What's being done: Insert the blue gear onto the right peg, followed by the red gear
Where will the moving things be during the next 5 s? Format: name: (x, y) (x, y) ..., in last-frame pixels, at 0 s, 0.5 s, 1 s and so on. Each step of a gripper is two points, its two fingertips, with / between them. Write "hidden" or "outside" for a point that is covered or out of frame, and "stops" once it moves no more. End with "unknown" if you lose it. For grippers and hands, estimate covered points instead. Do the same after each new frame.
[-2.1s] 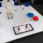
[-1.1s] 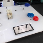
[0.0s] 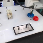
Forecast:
blue gear: (31, 15) (31, 15) (31, 15) (31, 15) (31, 15) (31, 15) (31, 15) (32, 15) (33, 12) (32, 14) (31, 16)
gripper: (30, 15)/(40, 14) (28, 17)/(38, 16) (27, 16)/(36, 15) (25, 16)/(35, 15) (25, 17)/(34, 16) (25, 18)/(34, 17) (26, 18)/(33, 17) (27, 17)/(33, 16) (28, 14)/(35, 14) (27, 15)/(34, 14) (25, 17)/(33, 16)

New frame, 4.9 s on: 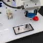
blue gear: (31, 15) (31, 19) (29, 23) (28, 24) (27, 24) (27, 24) (27, 23) (27, 23) (27, 23) (27, 24) (27, 24)
gripper: (25, 16)/(33, 15) (24, 20)/(33, 19) (21, 25)/(31, 23) (19, 27)/(29, 26) (19, 27)/(29, 26) (19, 27)/(29, 25) (19, 26)/(29, 24) (19, 25)/(29, 24) (19, 26)/(28, 25) (19, 26)/(29, 25) (19, 27)/(29, 26)

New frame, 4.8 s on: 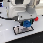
blue gear: (27, 24) (27, 25) (27, 26) (27, 27) stops
gripper: (19, 27)/(29, 25) (19, 28)/(29, 27) (19, 30)/(28, 28) (19, 31)/(28, 29) (19, 31)/(28, 29) (19, 29)/(30, 27) (19, 23)/(32, 22) (20, 17)/(32, 16) (20, 15)/(31, 14) (20, 16)/(31, 15) (25, 17)/(36, 16)

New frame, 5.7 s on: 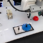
red gear: (36, 18) (36, 18) (36, 18) (36, 18) (36, 19) (36, 18) (38, 16) (37, 15) (34, 18) (32, 20) (29, 23)
gripper: (28, 19)/(39, 17) (31, 19)/(41, 18) (30, 21)/(40, 20) (30, 22)/(39, 21) (30, 22)/(39, 21) (32, 21)/(37, 21) (35, 18)/(40, 17) (33, 17)/(38, 16) (29, 17)/(35, 17) (25, 21)/(31, 20) (23, 25)/(29, 24)

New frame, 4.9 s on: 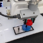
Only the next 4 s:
red gear: (29, 23) (29, 23) (29, 23) (28, 23) (28, 24) (28, 24) (27, 25) (27, 25) (27, 26)
gripper: (23, 24)/(30, 24) (21, 27)/(28, 26) (22, 26)/(29, 25) (22, 26)/(28, 25) (21, 26)/(28, 26) (21, 25)/(28, 25) (21, 26)/(27, 26) (20, 28)/(27, 28) (20, 29)/(27, 28)

